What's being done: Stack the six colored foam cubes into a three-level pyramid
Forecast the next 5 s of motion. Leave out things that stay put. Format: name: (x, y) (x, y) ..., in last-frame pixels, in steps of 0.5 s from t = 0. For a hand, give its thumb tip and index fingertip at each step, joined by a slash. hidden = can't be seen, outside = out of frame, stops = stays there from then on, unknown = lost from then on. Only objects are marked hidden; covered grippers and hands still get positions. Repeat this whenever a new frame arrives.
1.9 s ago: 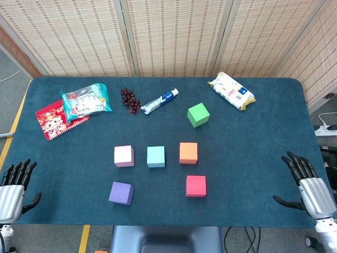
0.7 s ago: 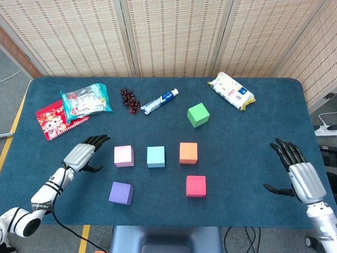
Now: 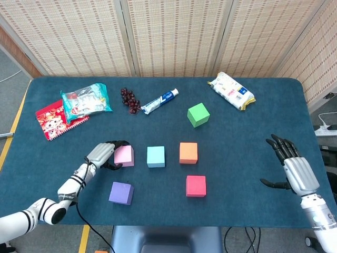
pink foam cube: (124, 156) (132, 156) (138, 156) (141, 156) stops
left robot hand: (122, 165)/(130, 144) (130, 165)/(138, 145) (137, 164)/(145, 145) (140, 163)/(148, 144) (140, 165)/(148, 145) (141, 164)/(150, 145) (141, 163)/(151, 144) (141, 166)/(151, 144) (141, 166)/(151, 144) (141, 166)/(151, 145) (136, 164)/(146, 141)
right robot hand: (260, 179)/(265, 139) (263, 180)/(269, 140) (265, 181)/(273, 141) (267, 181)/(275, 141) (268, 181)/(277, 141) (269, 182)/(278, 142) (269, 182)/(278, 142) (269, 182)/(278, 142) (270, 182)/(279, 142) (269, 182)/(278, 142) (262, 180)/(267, 140)

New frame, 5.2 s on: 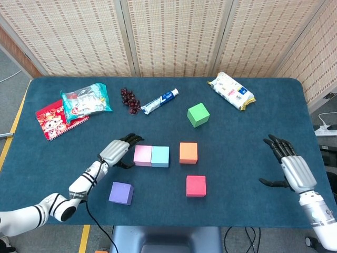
orange foam cube: (189, 153) (189, 153) (189, 153) (189, 153) (187, 154) (182, 157) (178, 157) (177, 157) (175, 157) stops
left robot hand: (135, 164)/(144, 139) (102, 163)/(107, 137) (92, 167)/(96, 140) (91, 169)/(95, 141) (91, 169)/(94, 141) (90, 170)/(93, 141) stops
right robot hand: (259, 179)/(263, 139) (219, 171)/(213, 134) (195, 165)/(190, 134) (191, 163)/(188, 140) (190, 163)/(190, 143) (184, 165)/(184, 145) (181, 166)/(180, 145) (180, 166)/(179, 145) (178, 166)/(177, 145) stops

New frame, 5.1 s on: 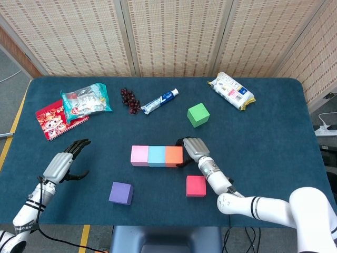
purple foam cube: (121, 193) (121, 193) (121, 193) (121, 193) (121, 193) (121, 193) (121, 193) (121, 193) (121, 193) (121, 193) (122, 182)
left robot hand: (89, 170)/(91, 141) (89, 170)/(91, 141) (89, 170)/(91, 141) (88, 170)/(90, 141) (88, 174)/(92, 145) (91, 182)/(97, 153) (96, 187)/(104, 159) (104, 192)/(115, 164) (109, 203)/(123, 177) (116, 203)/(128, 183) (120, 192)/(128, 171)
right robot hand: (176, 165)/(176, 145) (176, 165)/(176, 145) (176, 166)/(174, 143) (179, 167)/(174, 137) (190, 161)/(185, 128) (189, 158)/(183, 125) (184, 158)/(178, 125) (199, 154)/(195, 119) (227, 155)/(229, 116) (233, 159)/(236, 121) (237, 158)/(241, 120)

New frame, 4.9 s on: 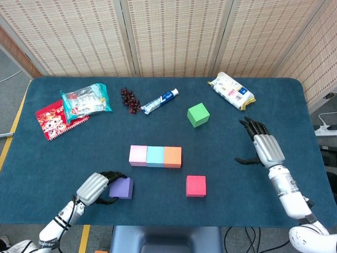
purple foam cube: (121, 188) (127, 157) (140, 149) (144, 149) stops
left robot hand: (118, 198)/(127, 177) (125, 167)/(133, 145) (137, 158)/(146, 138) (142, 157)/(151, 138) (143, 159)/(153, 139) (144, 159)/(153, 140) (144, 159)/(153, 141) (144, 160)/(153, 141) (144, 160)/(153, 141) (143, 162)/(154, 139) (137, 162)/(148, 135)
right robot hand: (235, 159)/(240, 121) (242, 157)/(249, 119) (245, 157)/(253, 118) (246, 157)/(254, 118) (247, 157)/(255, 119) (247, 157)/(255, 119) (248, 157)/(256, 119) (248, 157)/(256, 119) (248, 157)/(256, 119) (248, 157)/(256, 119) (246, 154)/(253, 116)

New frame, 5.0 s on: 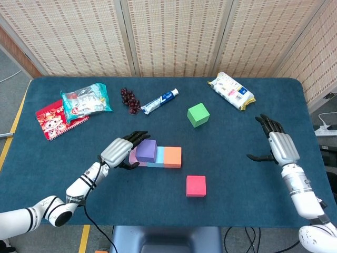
green foam cube: (199, 115) (199, 115) (199, 115) (199, 115) (200, 118) (204, 129) (213, 148) (211, 155) stops
left robot hand: (139, 163)/(151, 135) (102, 157)/(107, 129) (84, 160)/(86, 134) (76, 163)/(76, 137) (72, 164)/(71, 139) (67, 167)/(66, 143) (66, 174)/(66, 149) (67, 174)/(67, 150) (67, 175)/(66, 151) stops
right robot hand: (247, 155)/(255, 117) (228, 141)/(225, 106) (212, 129)/(206, 98) (204, 126)/(198, 100) (202, 127)/(198, 105) (207, 137)/(204, 116) (216, 156)/(212, 135) (214, 164)/(208, 139) (216, 165)/(203, 136) (218, 163)/(203, 138) (220, 162)/(208, 141)

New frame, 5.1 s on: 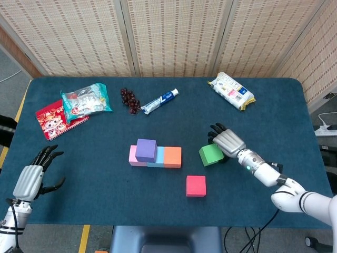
green foam cube: (211, 154) (202, 151) (184, 149) (169, 151) (166, 150) stops
right robot hand: (220, 161)/(209, 142) (210, 160)/(203, 138) (190, 158)/(184, 135) (174, 161)/(168, 137) (172, 160)/(167, 136) (171, 161)/(166, 137) (171, 161)/(166, 137) (171, 162)/(166, 138) (171, 162)/(166, 138) (172, 164)/(165, 133) (172, 164)/(163, 130)

